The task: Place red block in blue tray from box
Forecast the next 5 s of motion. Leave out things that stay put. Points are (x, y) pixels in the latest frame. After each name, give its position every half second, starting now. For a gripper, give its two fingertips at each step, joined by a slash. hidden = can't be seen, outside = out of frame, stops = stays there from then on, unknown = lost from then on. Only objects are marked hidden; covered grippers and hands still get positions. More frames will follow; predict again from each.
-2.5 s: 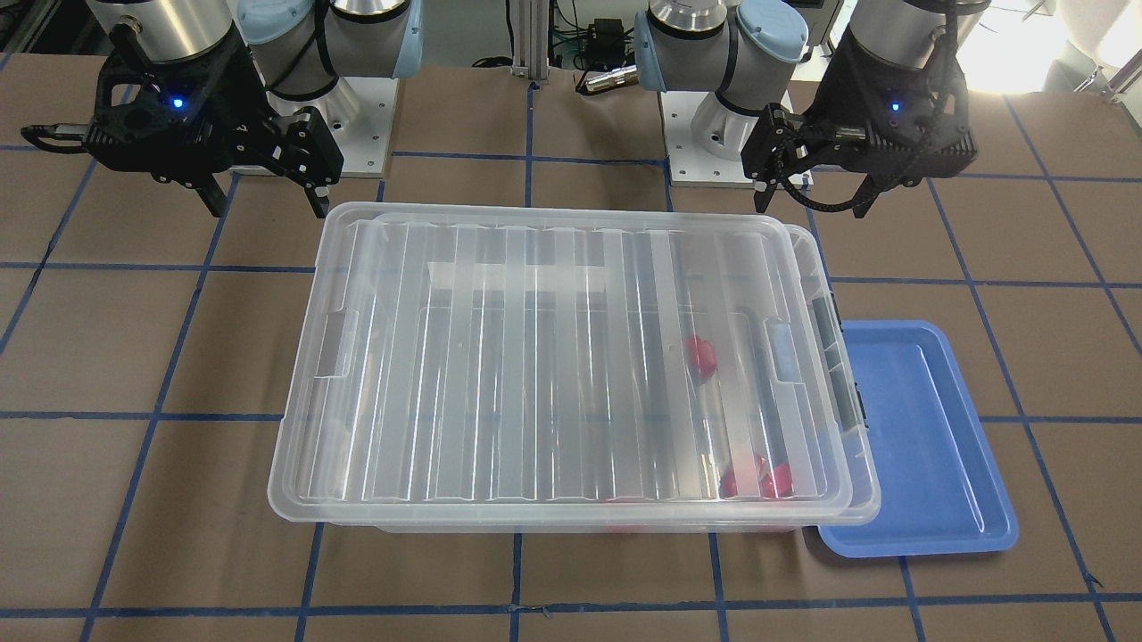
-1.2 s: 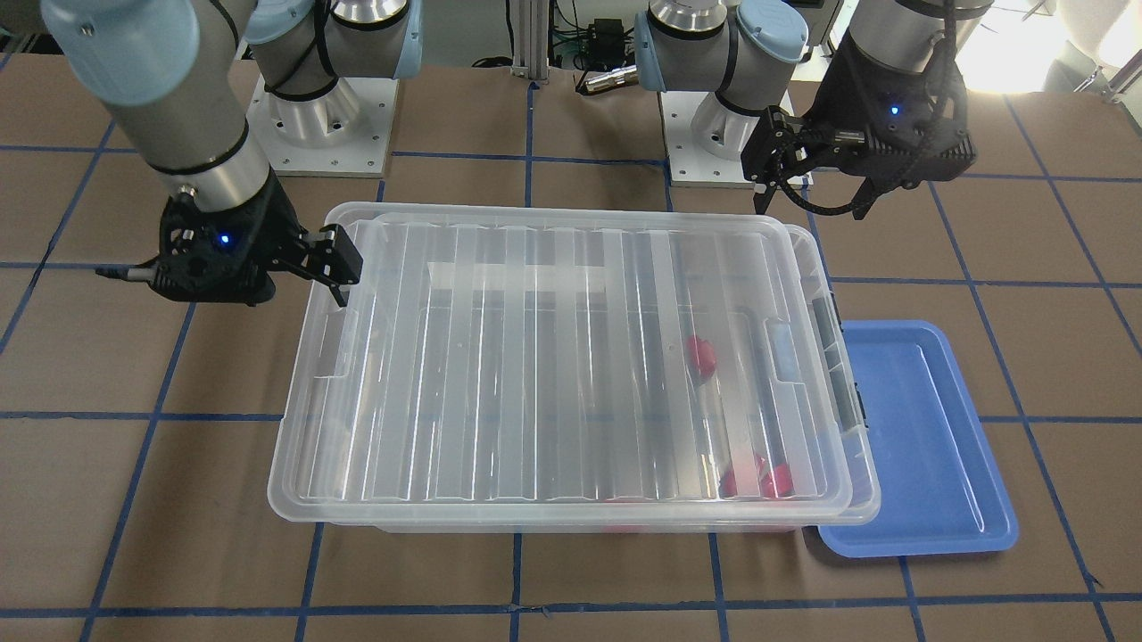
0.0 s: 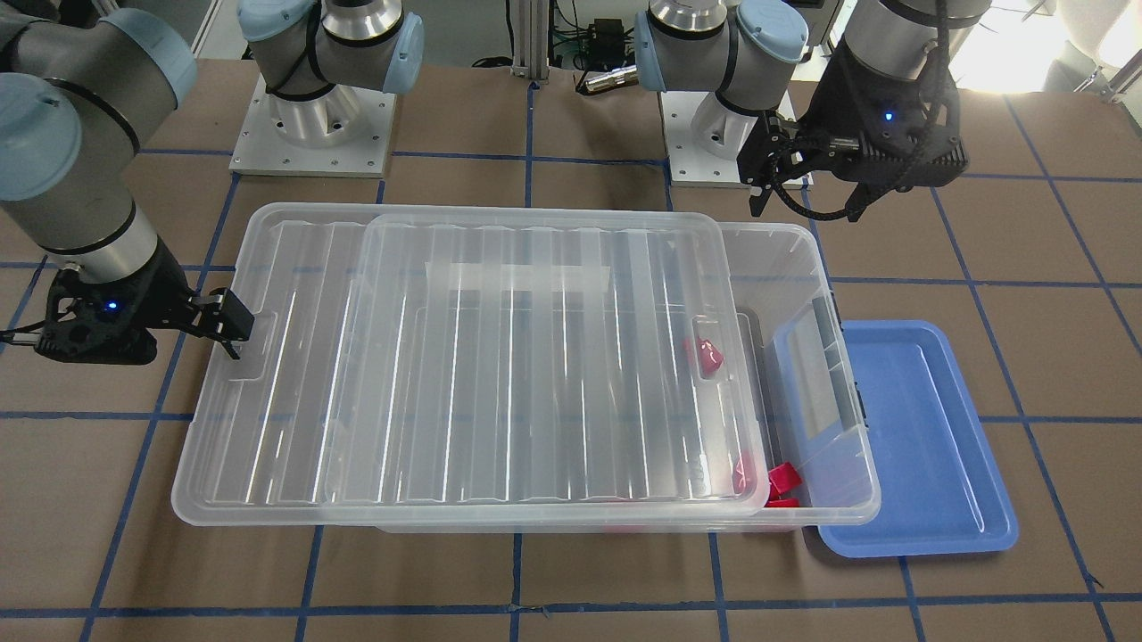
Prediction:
clear plastic box lid: (480, 360) (448, 359) (416, 357) (398, 357) stops
red block: (703, 357) (703, 357) (703, 357) (703, 357) (703, 357) (703, 357) (703, 357) (705, 360) (709, 363) (777, 354) (855, 346)
robot's left gripper: (844, 216)/(756, 211) (846, 216)/(758, 211) (844, 230)/(757, 225) (801, 300)/(727, 303) (765, 319)/(702, 334) (741, 322)/(685, 340) (731, 334)/(678, 352) (722, 344)/(675, 361) (713, 360)/(691, 367) (748, 355)/(725, 362) (866, 340)/(839, 344)
robot's right gripper: (238, 352)/(158, 349) (169, 349)/(89, 344) (159, 347)/(78, 342) (150, 346)/(69, 339) (143, 326)/(57, 319) (227, 243)/(134, 239) (322, 218)/(228, 212) stops

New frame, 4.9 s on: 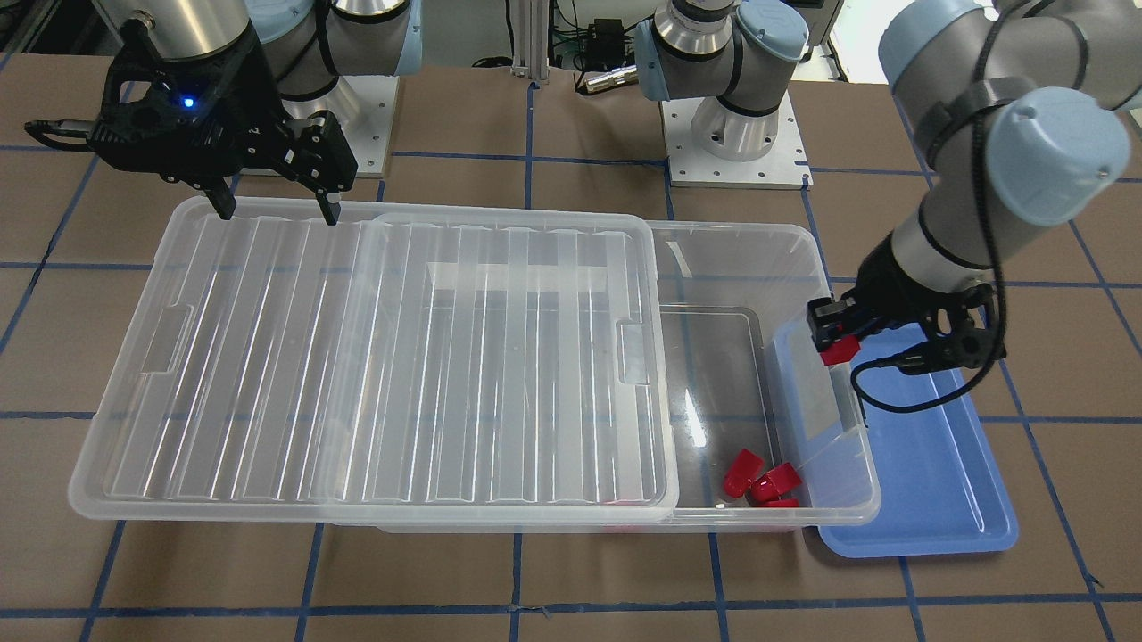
clear plastic box lid: (394, 357) (394, 357) (394, 357) (394, 357) (394, 357) (400, 357) (408, 357) (456, 357) (504, 358) (539, 358) (555, 358)
red block: (837, 346) (923, 357) (926, 375) (900, 380) (883, 380) stops
robot's left gripper: (845, 340)/(819, 344) (951, 352)/(925, 351) (931, 374)/(908, 374) (905, 379)/(884, 378) (904, 381)/(877, 380) (947, 358)/(894, 359) (936, 289)/(862, 290) (883, 239)/(794, 237) (853, 234)/(762, 229) (855, 223)/(764, 218) (854, 211)/(763, 206)
robot's right gripper: (330, 218)/(235, 213) (328, 220)/(232, 215) (161, 248)/(61, 246) (90, 285)/(0, 287) (122, 313)/(38, 315) (131, 313)/(49, 315) (151, 313)/(72, 315) (194, 316)/(119, 319) (249, 319)/(174, 319) (296, 318)/(222, 317) (288, 318)/(210, 318)

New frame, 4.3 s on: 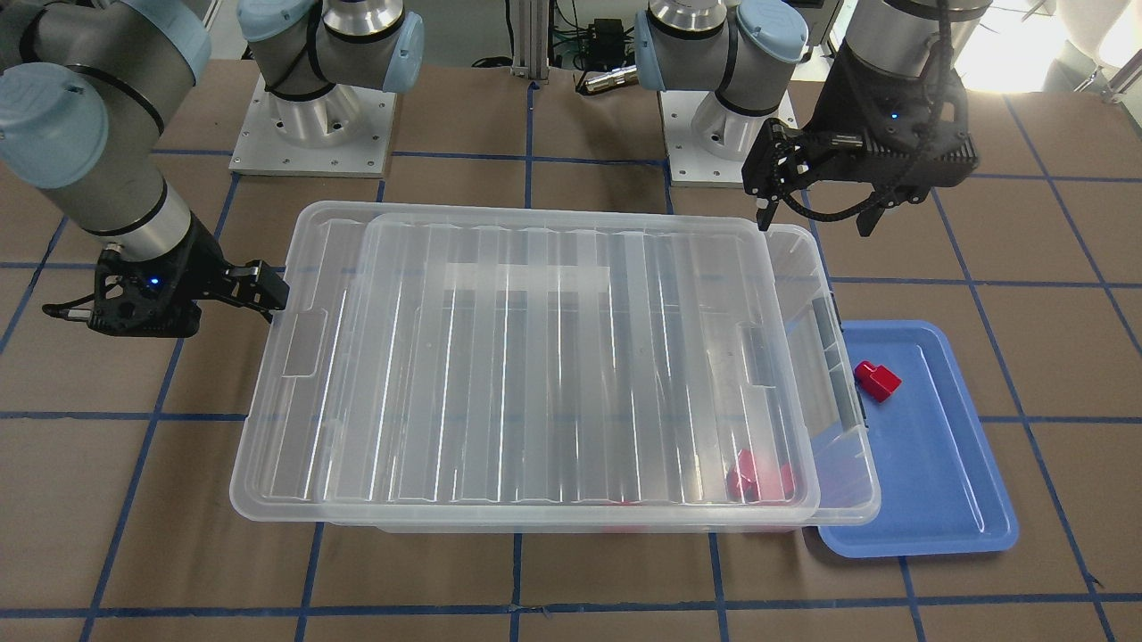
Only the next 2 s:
clear plastic box lid: (530, 358) (548, 358) stops
robot's left gripper: (855, 231)/(764, 225) (854, 217)/(763, 212) (855, 210)/(764, 205) (860, 206)/(769, 202) (864, 205)/(772, 201)
robot's right gripper: (275, 319)/(201, 318) (302, 318)/(228, 317) (269, 291)/(184, 290) (294, 224)/(201, 220) (303, 221)/(210, 218)

